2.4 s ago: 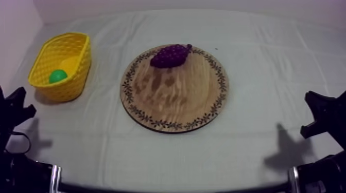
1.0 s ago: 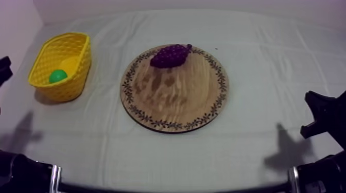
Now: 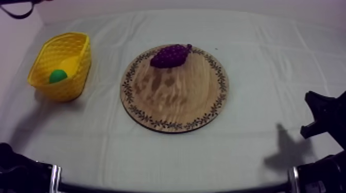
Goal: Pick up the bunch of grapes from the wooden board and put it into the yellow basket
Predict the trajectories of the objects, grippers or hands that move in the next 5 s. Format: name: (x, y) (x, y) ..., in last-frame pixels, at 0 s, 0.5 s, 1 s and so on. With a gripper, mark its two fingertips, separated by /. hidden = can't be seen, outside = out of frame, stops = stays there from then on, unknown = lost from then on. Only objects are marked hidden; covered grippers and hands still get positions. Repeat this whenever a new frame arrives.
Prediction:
purple bunch of grapes: (171, 56) (171, 56) (171, 56) (171, 56) (171, 56) (171, 56) (171, 56) (172, 57) (174, 58) (177, 58) (180, 58)
robot's left gripper: outside (130, 4)/(130, 4) (146, 29)/(148, 31) (133, 25)/(161, 49) (139, 30)/(164, 53) (150, 40)/(170, 64) (160, 51)/(177, 75) (163, 55)/(179, 77) (165, 58)/(175, 73) (164, 58)/(175, 74) (168, 57)/(184, 80)

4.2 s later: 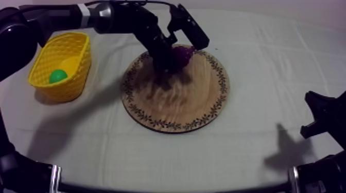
purple bunch of grapes: (175, 59) (178, 58) (181, 58) (184, 57) (184, 57) (183, 57) (159, 31) (105, 8) (84, 25) (64, 42) (64, 59)
robot's left gripper: (165, 57)/(175, 71) (165, 58)/(178, 78) (168, 58)/(185, 82) (170, 60)/(190, 82) (176, 65)/(188, 79) (171, 60)/(183, 73) (149, 41)/(163, 53) (99, 21)/(117, 26) (61, 39)/(79, 38) (54, 55)/(71, 55) (47, 55)/(78, 53)

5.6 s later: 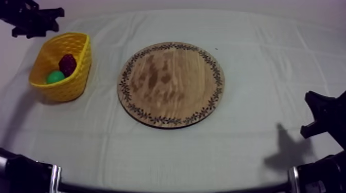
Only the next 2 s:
robot's left gripper: (47, 34)/(61, 31) (23, 24)/(23, 24) (13, 67)/(13, 67) (27, 90)/(27, 90) (26, 90)/(26, 90)

